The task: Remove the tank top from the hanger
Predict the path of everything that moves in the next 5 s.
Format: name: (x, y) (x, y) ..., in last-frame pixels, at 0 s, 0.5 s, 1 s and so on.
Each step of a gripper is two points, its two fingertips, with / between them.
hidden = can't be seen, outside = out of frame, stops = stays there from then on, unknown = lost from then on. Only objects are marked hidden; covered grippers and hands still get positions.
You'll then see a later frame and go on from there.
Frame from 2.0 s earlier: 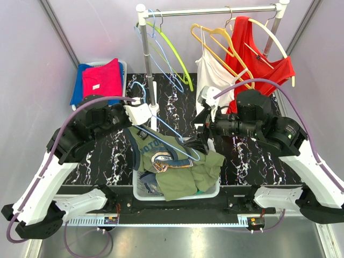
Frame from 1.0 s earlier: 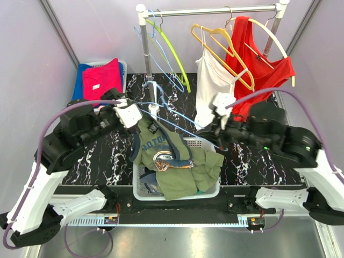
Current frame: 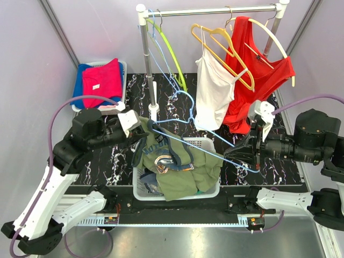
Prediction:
olive green tank top: (173, 160) (172, 159) (171, 155) (177, 166) (177, 171) (177, 172) stops
light blue wire hanger: (199, 134) (217, 127) (228, 109) (244, 95) (222, 86) (209, 65) (198, 52) (187, 46) (185, 51) (181, 53) (179, 53)
robot's left gripper: (148, 132)/(149, 133) (141, 127)/(141, 127) (142, 122)/(142, 122) (167, 155)/(167, 156) (164, 153)/(166, 163) (159, 163)/(160, 173) (154, 124)/(161, 146) (135, 102)/(148, 129) (133, 91)/(149, 117) (132, 82)/(150, 107) (133, 73)/(155, 95)
robot's right gripper: (223, 151)/(223, 151) (243, 145)/(243, 145) (249, 129)/(249, 129) (257, 117)/(257, 117) (230, 108)/(230, 108) (217, 85)/(217, 85) (205, 69)/(205, 69) (196, 62)/(196, 62) (192, 68)/(192, 68) (189, 72)/(202, 69) (247, 47)/(266, 47)

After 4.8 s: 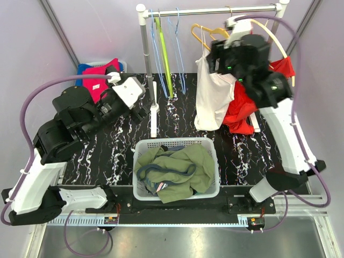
yellow plastic hanger: (224, 52) (224, 52) (224, 52) (222, 53) (221, 52) (227, 50) (235, 57) (245, 63) (257, 41) (216, 82) (190, 115)
white camisole tank top: (214, 90) (214, 90) (214, 90) (212, 90) (211, 89) (215, 85) (221, 91) (222, 92) (208, 75) (193, 118) (186, 146)
robot's left gripper: (134, 75)/(154, 99) (136, 74)/(156, 97) (139, 78)/(159, 99) (139, 78)/(159, 100) (138, 77)/(158, 99) (139, 77)/(158, 100) (137, 76)/(157, 99) (137, 76)/(157, 99) (128, 75)/(149, 97) (123, 78)/(144, 101) (104, 84)/(126, 111)
robot's right gripper: (208, 58)/(223, 55) (239, 64)/(258, 61) (235, 67)/(252, 63) (234, 67)/(239, 66) (234, 65)/(234, 65) (243, 55)/(243, 55) (254, 72)/(254, 72) (258, 86)/(258, 86) (291, 79)/(291, 79) (252, 97)/(252, 97) (233, 129)/(233, 129)

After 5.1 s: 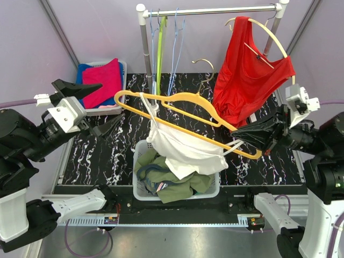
yellow plastic hanger: (190, 117) (187, 122) (185, 126) (184, 125) (184, 125) (178, 132) (172, 139) stops
white camisole tank top: (185, 148) (185, 152) (185, 155) (185, 154) (185, 153) (183, 155) (180, 157) stops
robot's left gripper: (105, 84)/(126, 112) (138, 86)/(150, 117) (164, 94)/(168, 125) (163, 103)/(166, 133) (173, 113)/(173, 117) (168, 114)/(169, 116) (164, 121)/(164, 123) (154, 140)/(155, 142) (154, 133)/(155, 135) (157, 129)/(157, 131) (157, 127)/(158, 129)
robot's right gripper: (232, 129)/(232, 129) (226, 132)/(226, 132) (221, 131)/(221, 131) (219, 127)/(219, 127) (220, 127)/(220, 127) (218, 127)/(227, 108) (228, 131)/(240, 116) (211, 119)/(223, 112) (211, 131)/(226, 136) (212, 135)/(221, 143) (211, 134)/(217, 142)

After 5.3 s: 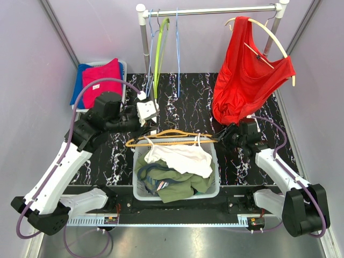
yellow plastic hanger: (172, 138) (171, 137) (171, 135) (169, 134) (166, 137) (166, 143) (170, 145) (174, 145) (177, 145) (178, 144) (173, 137)
robot's left gripper: (157, 126)/(158, 127) (157, 126)/(158, 128) (157, 126)/(158, 127) (152, 110)/(158, 125) (150, 111)/(158, 128) (145, 112)/(154, 129) (135, 121)/(139, 145) (136, 145)/(141, 161) (148, 137)/(154, 152) (157, 143)/(158, 150) (151, 133)/(151, 134)
robot's right gripper: (212, 138)/(216, 143) (213, 137)/(215, 139) (213, 131)/(213, 131) (213, 124)/(213, 124) (209, 125)/(209, 125) (210, 133)/(210, 133) (216, 134)/(216, 134) (221, 131)/(221, 131) (221, 132)/(221, 132) (223, 132)/(223, 132) (227, 128)/(228, 124)

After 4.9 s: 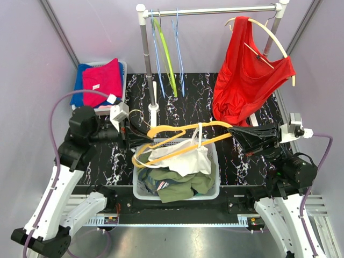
yellow plastic hanger: (178, 140) (160, 130) (165, 121) (170, 121) (173, 115) (168, 112) (167, 111) (167, 112) (167, 113) stops
white camisole tank top: (181, 155) (167, 152) (170, 147) (171, 148) (173, 145) stops
robot's left gripper: (154, 138)/(154, 139) (143, 128)/(143, 129) (147, 120)/(147, 121) (153, 117)/(153, 118) (156, 109)/(156, 110) (153, 107)/(153, 108) (153, 107)/(153, 108) (155, 106)/(155, 106) (155, 107)/(156, 107) (153, 110)/(153, 111) (153, 111)/(153, 111)
robot's right gripper: (228, 126)/(228, 126) (231, 135)/(241, 121) (225, 134)/(232, 123) (214, 125)/(219, 112) (216, 125)/(225, 109) (222, 134)/(233, 120) (210, 118)/(213, 106) (199, 119)/(200, 112) (196, 111)/(196, 111) (206, 113)/(206, 113) (204, 117)/(207, 109)

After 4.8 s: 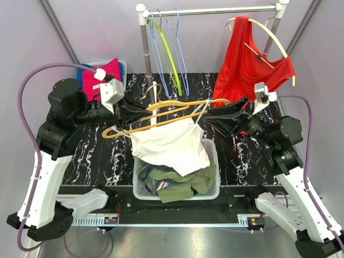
yellow plastic hanger: (166, 114) (165, 114) (165, 115) (161, 121) (156, 127) (156, 122) (164, 117) (173, 138) (180, 138) (183, 136) (192, 144)
white camisole tank top: (171, 144) (171, 144) (170, 144) (172, 143) (173, 145) (170, 151) (161, 158) (160, 161) stops
robot's left gripper: (153, 111)/(153, 111) (153, 111)/(153, 111) (152, 110)/(153, 111) (149, 120)/(149, 121) (144, 125)/(144, 126) (140, 120)/(140, 121) (148, 114)/(148, 114) (160, 131)/(160, 131) (169, 130)/(169, 130) (171, 126)/(171, 126) (166, 107)/(166, 132)
robot's right gripper: (205, 117)/(208, 109) (200, 112)/(203, 106) (200, 109)/(200, 109) (217, 108)/(217, 108) (221, 109)/(221, 109) (217, 126)/(217, 126) (229, 145)/(242, 124) (215, 135)/(224, 112) (209, 143)/(211, 120) (206, 134)/(206, 133) (216, 140)/(216, 140)

